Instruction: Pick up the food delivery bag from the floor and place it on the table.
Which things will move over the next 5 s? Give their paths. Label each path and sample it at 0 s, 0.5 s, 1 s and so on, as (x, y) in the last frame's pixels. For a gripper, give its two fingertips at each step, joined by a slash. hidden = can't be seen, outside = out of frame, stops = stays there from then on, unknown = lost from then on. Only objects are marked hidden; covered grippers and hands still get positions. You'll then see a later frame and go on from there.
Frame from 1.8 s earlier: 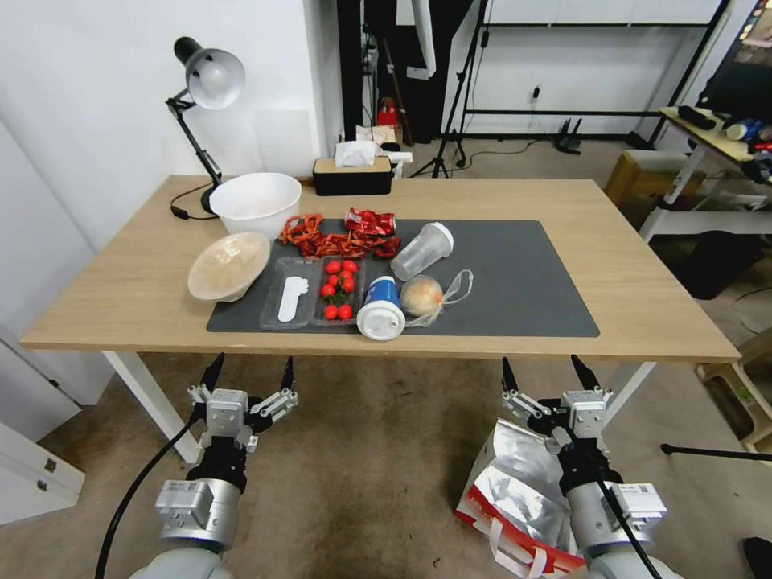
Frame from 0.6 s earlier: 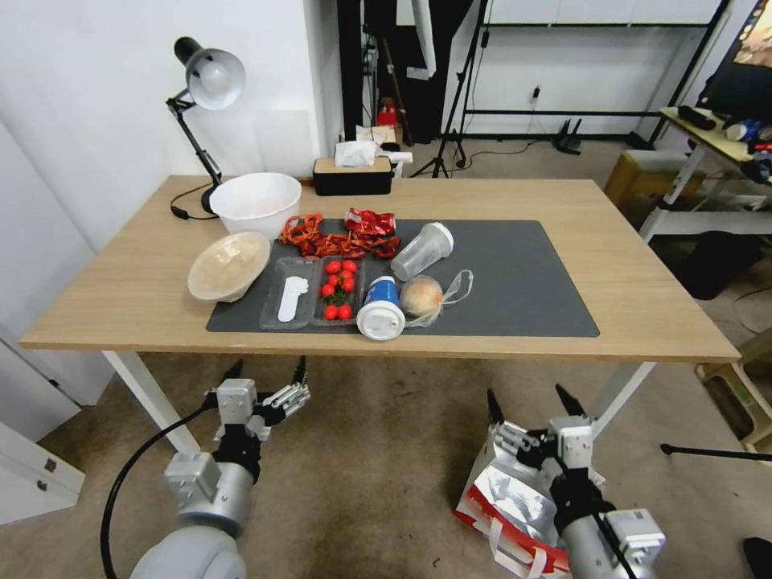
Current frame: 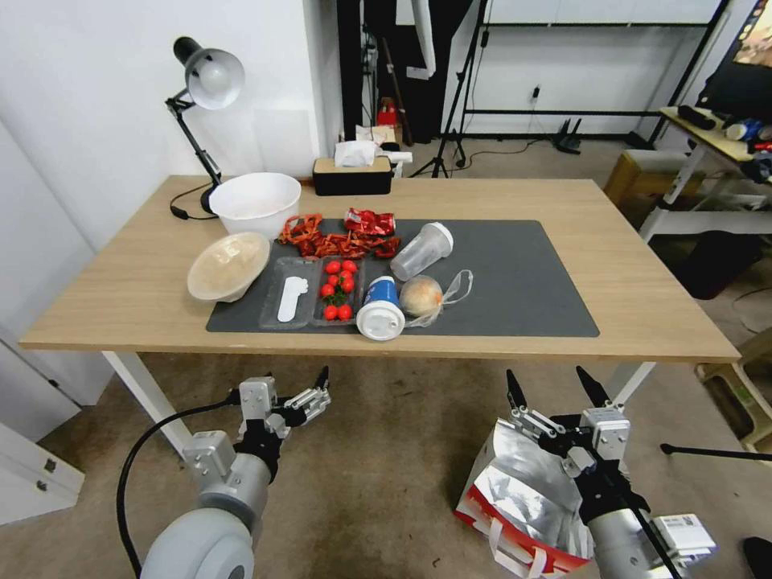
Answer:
red and white food delivery bag: (528, 502) (528, 502) (530, 500) (533, 498) (536, 495) (539, 492) (542, 489) (544, 485) (546, 482) (550, 479) (553, 476)
robot's left gripper: (274, 373)/(328, 367) (254, 365)/(306, 355) (252, 367)/(304, 357) (254, 366)/(307, 356) (251, 369)/(305, 358) (248, 368)/(302, 356) stops

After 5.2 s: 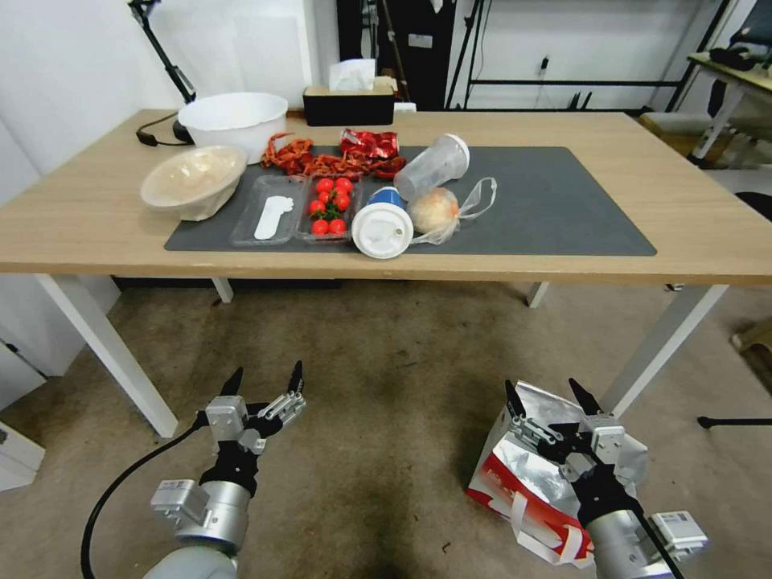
red and white food delivery bag: (554, 475) (557, 472) (561, 467) (565, 463) (569, 459) (574, 455) (578, 453) (583, 451) stops
robot's left gripper: (245, 368)/(301, 362) (248, 373)/(304, 368) (247, 376)/(303, 371) (249, 376)/(306, 373) (249, 379)/(305, 377) (247, 381)/(303, 378) (248, 382)/(303, 379) (246, 385)/(300, 381) (239, 383)/(293, 378) (247, 385)/(300, 380) (237, 378)/(290, 375)
robot's right gripper: (570, 381)/(509, 383) (565, 381)/(504, 383) (566, 386)/(505, 388) (564, 391)/(504, 393) (565, 393)/(504, 397) (562, 394)/(502, 398) (565, 393)/(505, 397) (562, 396)/(502, 401) (563, 395)/(503, 400) (568, 396)/(509, 399) (571, 393)/(511, 396)

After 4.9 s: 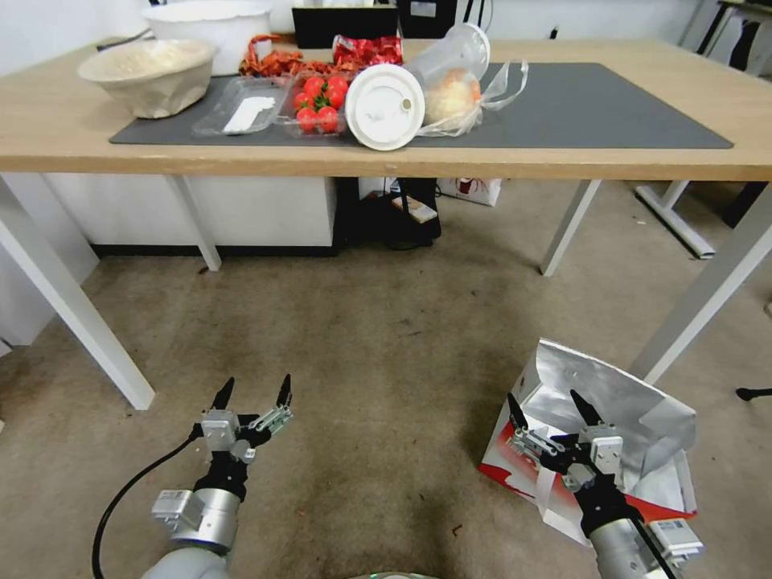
robot's right gripper: (571, 392)/(511, 396) (574, 391)/(515, 396) (604, 380)/(546, 392) (645, 356)/(594, 380) (675, 361)/(640, 395) (680, 365)/(650, 399) (648, 375)/(623, 410) (638, 377)/(616, 410) (624, 382)/(605, 415) (622, 395)/(612, 412) (626, 407)/(626, 407)

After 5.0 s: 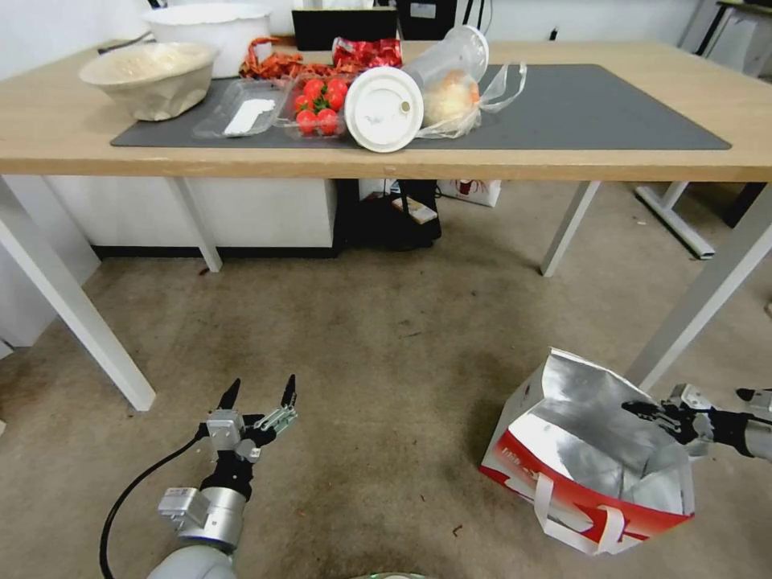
red and white food delivery bag: (589, 454) (589, 463) (591, 487) (603, 514) (601, 521) (589, 515) (576, 509) (568, 505) stops
robot's left gripper: (242, 379)/(295, 375) (241, 378)/(293, 374) (238, 376)/(290, 372) (237, 376)/(289, 371) (233, 374)/(285, 368) (228, 371)/(281, 365) stops
robot's right gripper: (626, 407)/(626, 407) (626, 417)/(626, 417) (601, 413)/(601, 414) (609, 427)/(609, 427) (606, 430)/(606, 430) (596, 418)/(596, 419) (584, 416)/(584, 416) (576, 411)/(576, 411) stops

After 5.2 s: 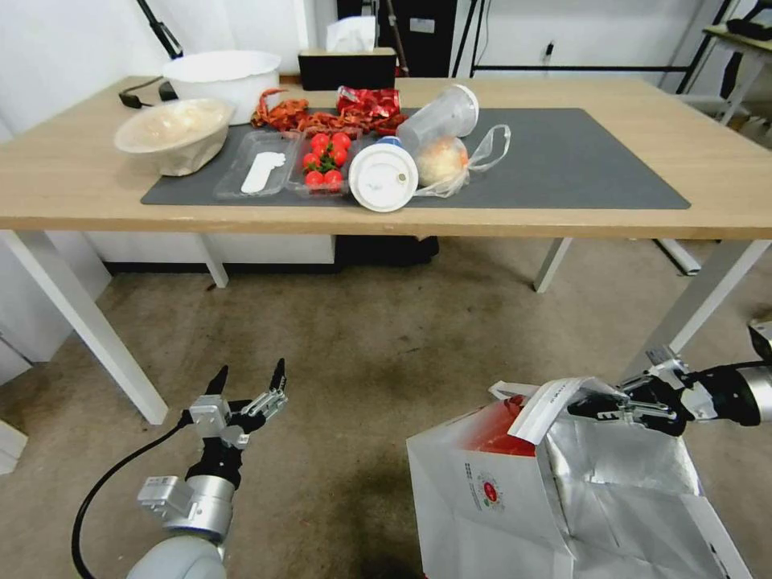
red and white food delivery bag: (563, 504) (561, 502) (559, 499) (556, 495) (552, 493) (549, 492) stops
robot's right gripper: (573, 411)/(573, 411) (571, 406)/(571, 406) (569, 403)/(570, 404) (568, 400)/(568, 401) (564, 398)/(564, 398) (561, 397)/(561, 397) stops

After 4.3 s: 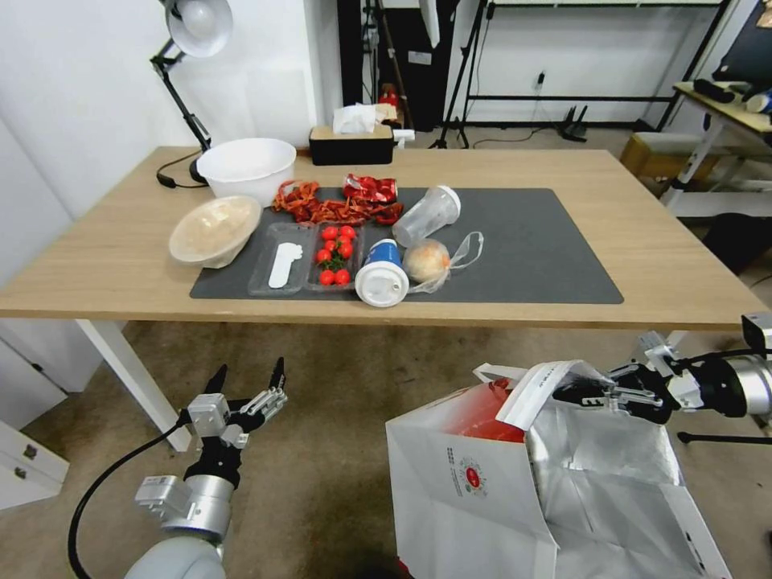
red and white food delivery bag: (544, 491) (544, 491) (544, 491) (544, 491) (546, 492) (545, 484) (539, 460) (533, 435) (524, 384) (513, 315) (508, 253)
robot's left gripper: (229, 365)/(283, 358) (229, 365)/(283, 358) (229, 366)/(283, 359) (232, 367)/(286, 361) (233, 368)/(287, 362) (233, 369)/(286, 363) (226, 374)/(280, 366) (220, 374)/(276, 366) stops
robot's right gripper: (557, 396)/(557, 396) (557, 397)/(557, 397) (557, 396)/(557, 396) (557, 396)/(557, 396) (558, 395)/(559, 396) (564, 389)/(564, 390) (563, 354)/(564, 354) (564, 309)/(564, 309) (570, 286)/(570, 286) (578, 241)/(578, 241) (585, 194)/(585, 194)

